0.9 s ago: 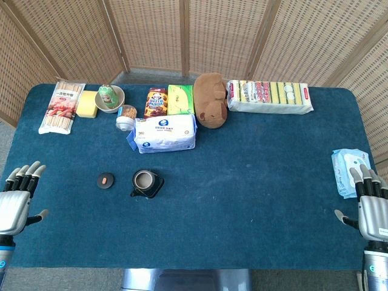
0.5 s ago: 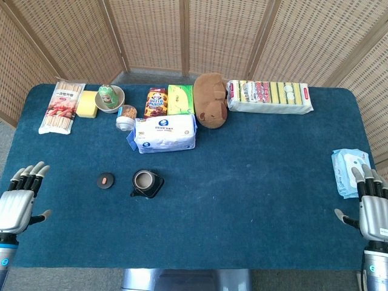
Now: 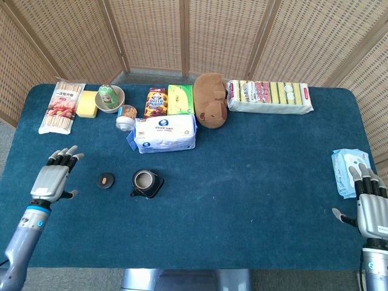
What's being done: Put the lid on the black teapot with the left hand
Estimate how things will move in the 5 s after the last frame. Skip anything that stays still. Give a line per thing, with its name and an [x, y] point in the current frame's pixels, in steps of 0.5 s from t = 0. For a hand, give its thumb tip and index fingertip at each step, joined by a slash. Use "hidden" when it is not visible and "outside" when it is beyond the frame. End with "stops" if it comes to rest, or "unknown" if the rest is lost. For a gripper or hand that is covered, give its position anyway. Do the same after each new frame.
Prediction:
round black teapot lid with orange knob: [105, 181] [105, 181] [105, 181] [105, 181] [105, 181] [105, 181] [105, 181] [105, 181] [103, 179] [108, 175] [126, 171]
left robot hand: [76, 192]/[83, 155] [90, 187]/[98, 157] [98, 192]/[109, 163] [105, 193]/[115, 168] [102, 193]/[114, 169] [102, 192]/[113, 168] [102, 190]/[112, 172] [101, 190]/[112, 172] [99, 189]/[110, 171] [103, 186]/[116, 167] [119, 182]/[135, 164]

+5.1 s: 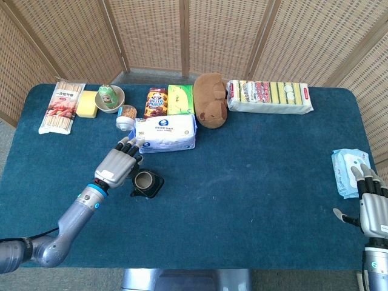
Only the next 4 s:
round black teapot lid with orange knob: [130, 170] [143, 177] [144, 179] [144, 180] [144, 180] [144, 180] hidden hidden hidden
left robot hand: [123, 181]/[140, 163] [136, 186]/[152, 169] [138, 188]/[154, 172] [137, 188]/[153, 172] [134, 188]/[151, 169] [133, 187]/[153, 162] [143, 192]/[162, 166] stops

